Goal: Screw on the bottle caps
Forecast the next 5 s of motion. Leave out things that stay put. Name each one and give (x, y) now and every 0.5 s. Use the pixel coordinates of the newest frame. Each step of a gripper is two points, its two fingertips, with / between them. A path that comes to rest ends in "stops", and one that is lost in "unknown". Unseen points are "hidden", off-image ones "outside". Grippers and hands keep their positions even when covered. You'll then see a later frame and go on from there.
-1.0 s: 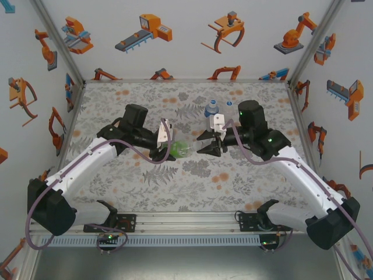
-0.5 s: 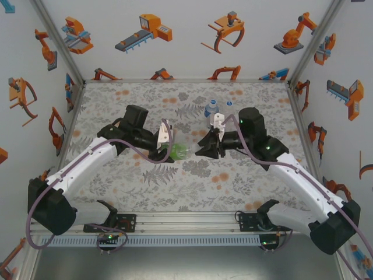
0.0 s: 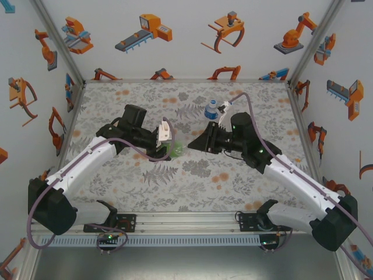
clear bottle with green label: (175, 149) (177, 150) (179, 151) (180, 152) (180, 153) (177, 150) (176, 146) (183, 135) (192, 123) (196, 117) (196, 117)
robot's left gripper: (177, 144)/(177, 155) (181, 143)/(180, 154) (181, 145)/(179, 157) (180, 148)/(178, 160) (180, 149)/(177, 160) (179, 144)/(178, 156) (178, 141)/(178, 152) (177, 130)/(178, 153) (175, 127)/(178, 150) stops
robot's right gripper: (192, 135)/(196, 136) (191, 123)/(199, 128) (196, 151)/(198, 136) (192, 153)/(191, 140) (190, 152)/(190, 144) (193, 134)/(197, 133) (198, 130)/(201, 134) (197, 117)/(203, 119) (190, 103)/(197, 102) (193, 98)/(199, 97) (192, 94)/(204, 91)

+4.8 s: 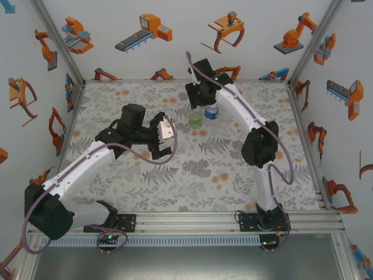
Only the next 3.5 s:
robot's left gripper: (175, 127)/(178, 150) (163, 115)/(172, 135) (128, 119)/(147, 128) (116, 136)/(135, 139) (111, 131)/(130, 131) stops
robot's right gripper: (191, 98)/(201, 96) (209, 90)/(226, 86) (241, 125)/(262, 123) (247, 133)/(267, 132) (252, 132)/(271, 134) stops

